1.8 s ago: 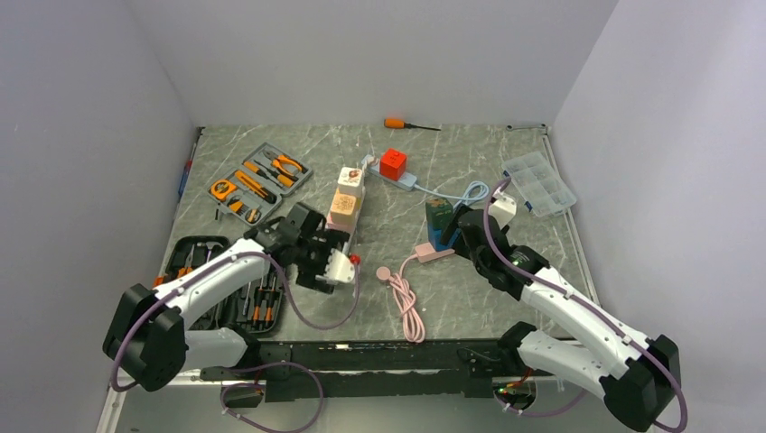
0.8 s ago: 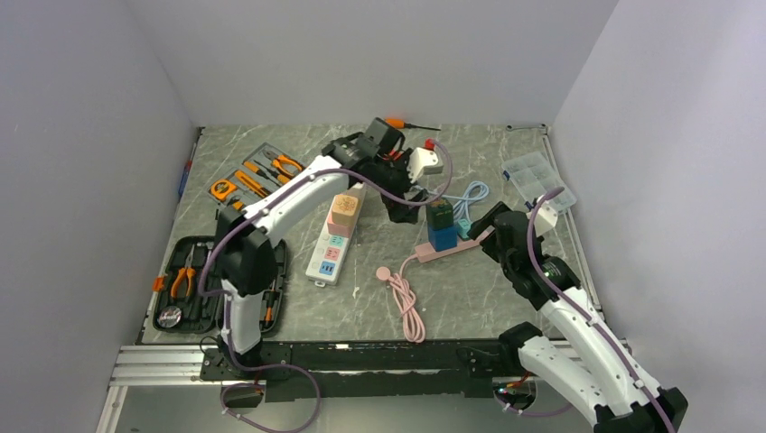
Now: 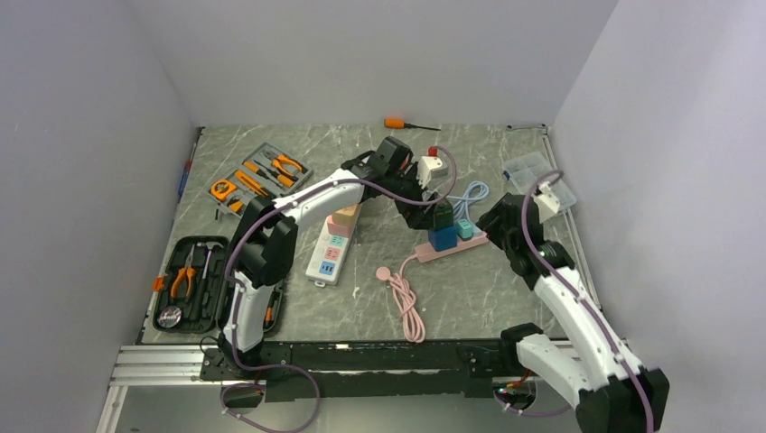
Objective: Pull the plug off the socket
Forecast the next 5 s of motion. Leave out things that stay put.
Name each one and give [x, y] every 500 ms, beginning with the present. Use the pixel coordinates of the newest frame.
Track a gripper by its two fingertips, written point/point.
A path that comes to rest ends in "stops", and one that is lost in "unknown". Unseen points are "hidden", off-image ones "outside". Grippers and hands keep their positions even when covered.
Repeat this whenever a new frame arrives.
pink power strip: [452, 245] [452, 245] [452, 245] [452, 245] [452, 246] [452, 246] [453, 245] [454, 244] [456, 243] [457, 227] [457, 213]
bundled pink cord: [406, 304] [406, 304] [406, 304] [406, 304] [406, 304] [406, 304] [406, 303] [407, 302] [408, 301] [410, 294] [413, 285]
blue cube adapter: [442, 237] [443, 237] [444, 238] [445, 238] [445, 239] [445, 239] [446, 238] [447, 237] [448, 236] [448, 218] [448, 204]
small teal plug: [463, 227] [464, 228] [465, 228] [466, 228] [465, 230] [464, 230] [465, 229] [466, 228] [468, 227] [467, 209] [467, 194]
light blue cable with plug: [469, 199] [469, 199] [469, 199] [469, 199] [469, 199] [469, 199] [470, 198] [471, 197] [471, 196] [471, 187] [470, 179]
robot's left gripper: [424, 206]/[435, 228] [426, 215]/[435, 238] [428, 221]/[437, 244] [425, 225]/[435, 249] [427, 225]/[437, 248] [425, 227]/[435, 249] [438, 229]/[449, 250] [447, 224]/[456, 242] [443, 225]/[453, 239] [435, 207]/[451, 214] [441, 198]/[458, 202]
robot's right gripper: [484, 217]/[499, 231] [465, 188]/[465, 188] [469, 188]/[469, 188] [453, 186]/[454, 187] [448, 198]/[448, 199] [457, 195]/[471, 207] [486, 206]/[498, 220] [489, 211]/[501, 226] [485, 213]/[498, 231] [472, 217]/[485, 233] [438, 221]/[453, 234]

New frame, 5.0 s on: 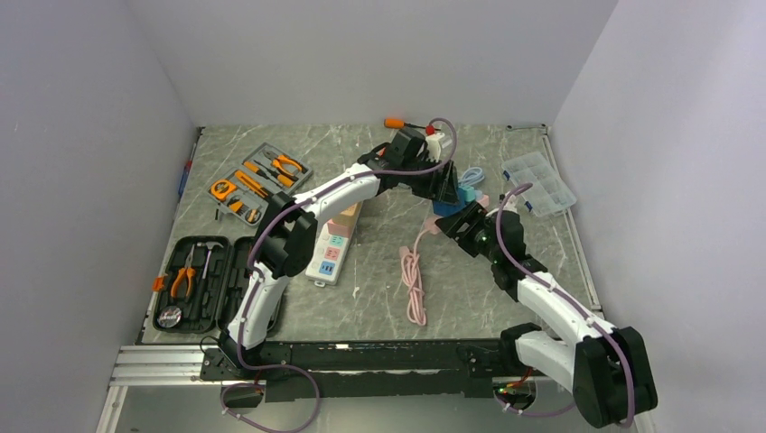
pink power strip: [457, 213] [458, 212] [460, 208] [464, 205] [471, 200] [474, 198] [484, 221] [482, 219] [477, 215] [472, 213] [466, 209]
bundled pink cord: [413, 285] [416, 282] [421, 284] [425, 285] [433, 287] [437, 289] [450, 303] [451, 307] stops
blue cube adapter: [448, 203] [449, 201] [450, 198] [452, 196] [458, 193] [460, 193] [439, 157] [412, 205] [403, 230] [412, 229] [421, 224]
dark green cube adapter: hidden hidden hidden hidden hidden hidden [423, 140] hidden hidden hidden [435, 209]
small teal plug: [467, 194] [468, 191] [469, 188] [471, 184] [475, 178] [476, 177] [483, 202] [480, 200] [473, 197] [467, 196] [460, 192]
robot's left gripper: [442, 197]/[459, 202] [443, 195]/[460, 198] [440, 194]/[457, 195] [444, 195]/[461, 196] [449, 193]/[466, 193] [447, 192]/[465, 194] [429, 161]/[445, 160] [405, 195]/[420, 203] [394, 218]/[405, 236] [392, 222]/[403, 248] [400, 200]/[408, 228]
robot's right gripper: [438, 220]/[453, 233] [436, 211]/[450, 223] [437, 214]/[444, 222] [432, 214]/[444, 225] [442, 216]/[446, 221] [444, 216]/[448, 222] [458, 238]/[463, 245] [455, 237]/[461, 243] [452, 239]/[458, 244] stops

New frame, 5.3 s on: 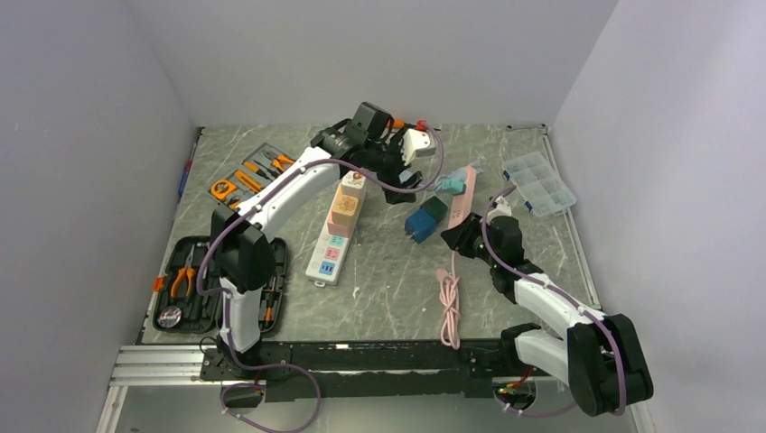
pink power strip: [462, 203] [443, 199] [440, 201] [443, 206] [443, 206] [441, 206] [440, 206] [438, 205] [441, 205] [462, 208] [476, 210]
small teal plug: [454, 185] [435, 182] [430, 183] hidden hidden hidden hidden hidden hidden hidden hidden
light blue cable with plug: [454, 178] [436, 171] [432, 156] [433, 157] [432, 156] [433, 155] [432, 155] [428, 155] [429, 158] [451, 173] [465, 182]
robot's left gripper: [408, 170]/[416, 200] [427, 151]/[431, 186] [428, 167]/[429, 195] [426, 182]/[427, 194] [431, 182]/[431, 190] [431, 182]/[431, 192] [431, 183]/[430, 193] [427, 184]/[428, 193] [427, 182]/[428, 191] [408, 168]/[409, 178] [422, 200]/[422, 209]
robot's right gripper: [442, 233]/[449, 235] [430, 230]/[437, 231] [428, 232]/[436, 231] [431, 231]/[439, 231] [430, 230]/[438, 230] [425, 222]/[443, 222] [430, 203]/[444, 204] [429, 201]/[437, 203] [433, 200]/[441, 201] [466, 205]/[474, 209] [469, 208]/[477, 212]

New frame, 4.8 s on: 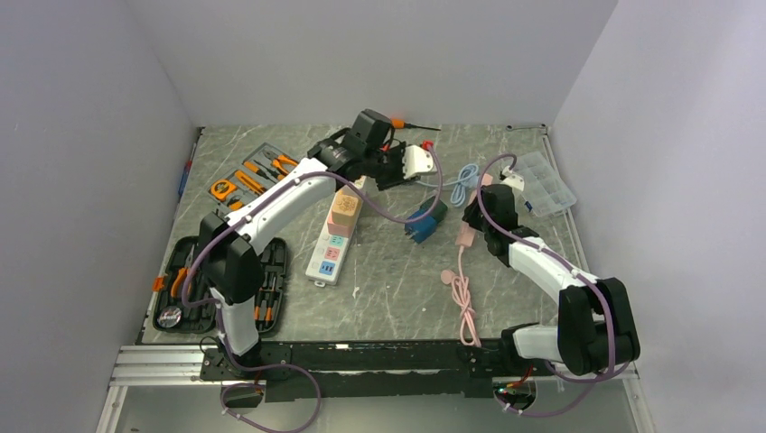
pink power strip: [475, 211] [478, 208] [480, 208] [474, 208] [460, 209] [455, 209] [453, 209] [451, 208] [448, 206] stops
small teal plug: hidden [444, 243] [426, 245] stops
light blue cable with plug: [464, 183] [465, 181] [468, 178] [462, 179] [442, 184] [430, 188] [424, 189] [421, 191] [418, 191] stops
robot's left gripper: [410, 173]/[410, 183] [440, 237]/[439, 246] [452, 230]/[451, 252] [421, 187]/[422, 218] [431, 157]/[431, 193] [443, 170]/[440, 204] [442, 162]/[442, 192] [439, 182]/[439, 182] [434, 180]/[434, 181] stops
robot's right gripper: [468, 209]/[477, 213] [473, 206]/[481, 210] [474, 204]/[482, 209] [469, 207]/[477, 211] [447, 209]/[456, 210] [447, 208]/[456, 209] [444, 208]/[452, 208] [445, 206]/[453, 206] [442, 203]/[450, 204] [436, 196]/[447, 197] [431, 194]/[440, 194]

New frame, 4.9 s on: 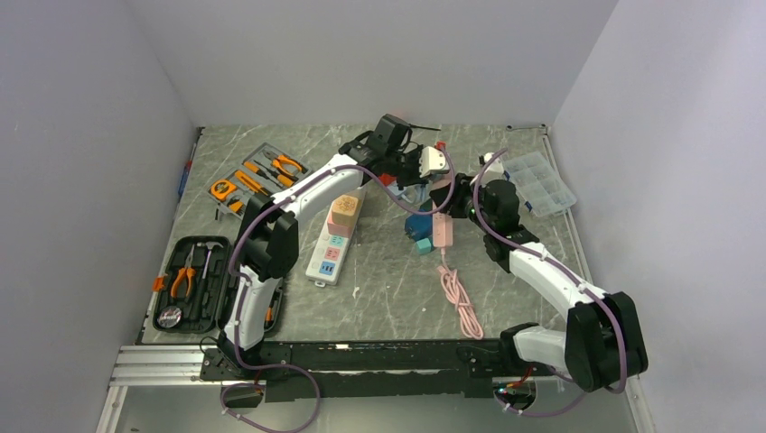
pink power strip: [442, 207] [443, 206] [444, 206] [445, 203] [445, 203] [446, 208] [441, 209] [435, 209] [432, 206] [428, 203] [426, 201]
bundled pink cord: [460, 301] [460, 301] [462, 301] [462, 301] [462, 302] [468, 306] [474, 298] [475, 290] [474, 284] [473, 277] [472, 273]
light blue cable with plug: [414, 191] [414, 191] [415, 191] [414, 189] [414, 189] [421, 183] [411, 187] [403, 191] [400, 192] [395, 192] [391, 193]
robot's left gripper: [429, 181]/[429, 182] [429, 181]/[429, 182] [428, 180]/[428, 182] [424, 180]/[424, 181] [422, 179]/[422, 183] [418, 153]/[415, 187] [412, 168]/[403, 201] [410, 180]/[401, 205] [406, 187]/[401, 201] [403, 193]/[402, 194] [399, 194]/[399, 195]
robot's right gripper: [432, 192]/[443, 193] [433, 193]/[441, 194] [435, 194]/[443, 195] [435, 194]/[442, 195] [437, 194]/[444, 196] [446, 196]/[454, 197] [421, 202]/[429, 198] [414, 204]/[421, 197] [413, 199]/[420, 192] [410, 197]/[417, 190] [408, 195]/[415, 187]

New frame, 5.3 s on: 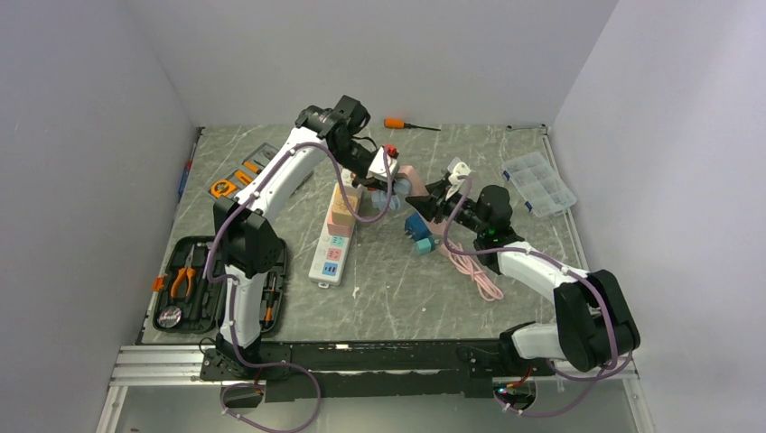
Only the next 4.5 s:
pink power strip: [425, 201] [425, 200] [436, 189] [463, 171] [485, 166] [482, 175] [480, 181] [480, 182] [479, 189] [479, 199]
bundled pink cord: [473, 273] [474, 273] [476, 267] [479, 259] [484, 257] [486, 264] stops
light blue cable with plug: [389, 195] [390, 194] [392, 200] [395, 212] [400, 207] [401, 188] [399, 170] [415, 170] [427, 172] [436, 176]
robot's left gripper: [398, 195]/[398, 195] [399, 192]/[399, 193] [399, 186]/[399, 187] [405, 240]/[405, 240] [400, 205]/[400, 205] [406, 166]/[405, 167] [393, 153]/[393, 154] [420, 158]/[421, 161] [426, 156]/[436, 184] [387, 151]/[400, 178]
robot's right gripper: [408, 195]/[414, 188] [410, 194]/[416, 188] [410, 185]/[417, 179] [479, 151]/[489, 152] [478, 156]/[488, 157] [478, 168]/[486, 171] [476, 173]/[484, 176] [468, 174]/[492, 186] [461, 168]/[489, 181] [424, 213]/[455, 219]

